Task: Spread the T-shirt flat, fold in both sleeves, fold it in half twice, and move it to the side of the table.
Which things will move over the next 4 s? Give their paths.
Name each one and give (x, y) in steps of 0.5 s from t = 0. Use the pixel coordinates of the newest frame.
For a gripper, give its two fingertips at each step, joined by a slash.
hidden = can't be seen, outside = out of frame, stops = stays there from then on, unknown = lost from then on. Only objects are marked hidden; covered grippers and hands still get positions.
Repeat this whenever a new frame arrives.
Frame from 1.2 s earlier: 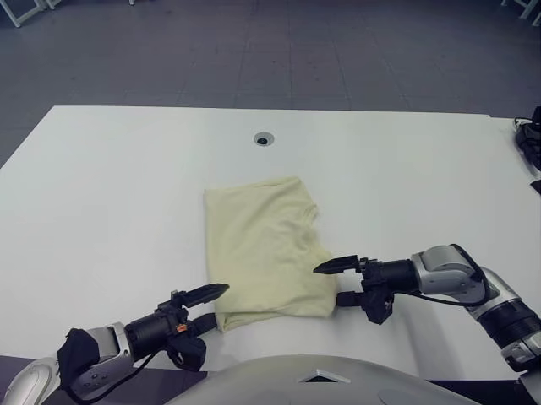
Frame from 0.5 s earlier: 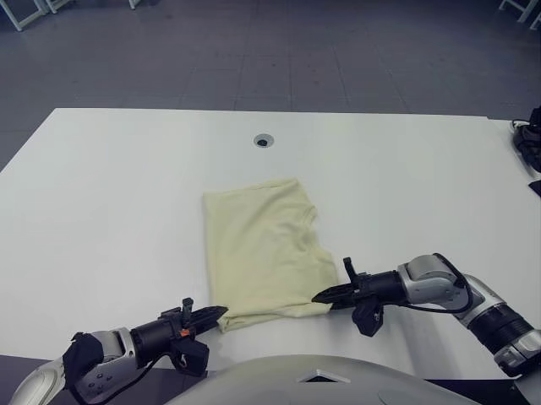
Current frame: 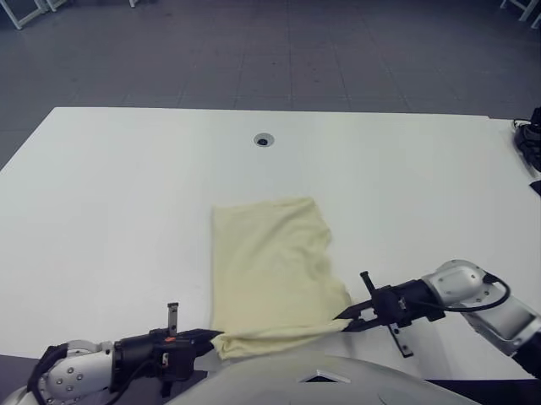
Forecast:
pale yellow T-shirt: (274, 280) (276, 279) (278, 265) (285, 247) (287, 234) (288, 223) (369, 200) (447, 220) (448, 222)
left gripper: (225, 332)/(223, 340) (212, 297)/(209, 306) (218, 247)/(216, 256) (222, 217)/(226, 227) (203, 192)/(223, 200) (179, 166)/(218, 172) (157, 157)/(210, 160) (161, 173)/(215, 177) (188, 140)/(245, 150)
right gripper: (332, 320)/(334, 329) (333, 285)/(330, 295) (330, 236)/(325, 246) (332, 205)/(328, 215) (316, 190)/(315, 210) (294, 177)/(296, 211) (387, 158)/(363, 193) (506, 211)/(443, 209) (414, 124)/(359, 132)

